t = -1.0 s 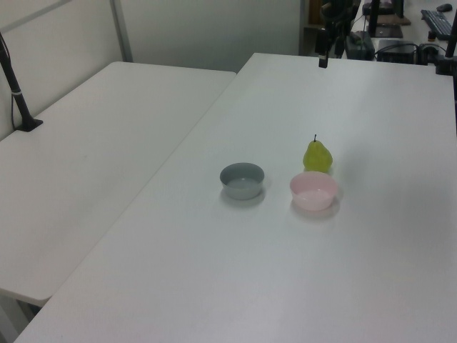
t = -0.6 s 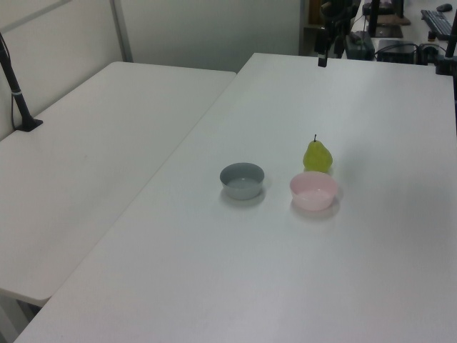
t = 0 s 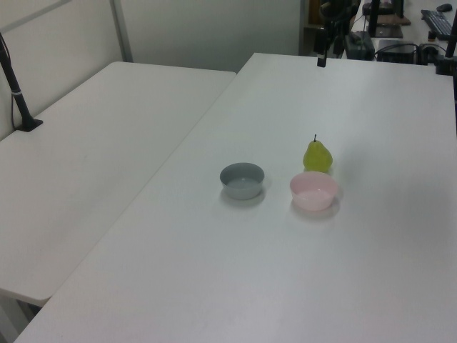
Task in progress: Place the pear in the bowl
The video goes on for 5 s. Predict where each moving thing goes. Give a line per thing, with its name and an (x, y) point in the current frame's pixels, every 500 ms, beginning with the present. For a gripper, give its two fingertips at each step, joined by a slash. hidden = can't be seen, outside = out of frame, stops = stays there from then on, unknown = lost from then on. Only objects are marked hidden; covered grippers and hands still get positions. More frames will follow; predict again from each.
green pear: (318, 157) (318, 157) (318, 157) (318, 157) (318, 157) (318, 157) (318, 157) (319, 156) (321, 118) (324, 94) (319, 123)
gripper: (337, 55)/(322, 67) (336, 58)/(322, 70) (328, 64)/(316, 78) (322, 94)/(314, 110) (317, 127)/(313, 145) (315, 144)/(315, 163) (317, 150)/(320, 168) (318, 150)/(322, 162) (319, 115)/(321, 127) (325, 86)/(327, 96) (317, 117)/(320, 129)

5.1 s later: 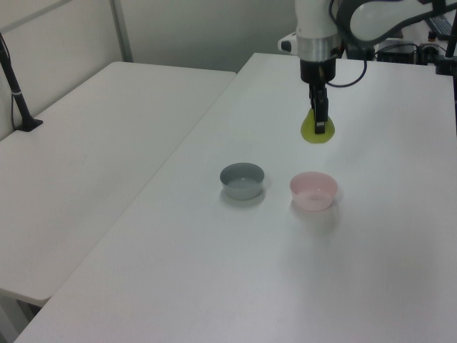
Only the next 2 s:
green pear: (318, 126) (314, 161) (311, 178) (310, 186) (310, 186)
gripper: (317, 120)/(320, 132) (313, 153)/(317, 167) (309, 172)/(313, 186) (307, 163)/(311, 185) (316, 103)/(314, 121)

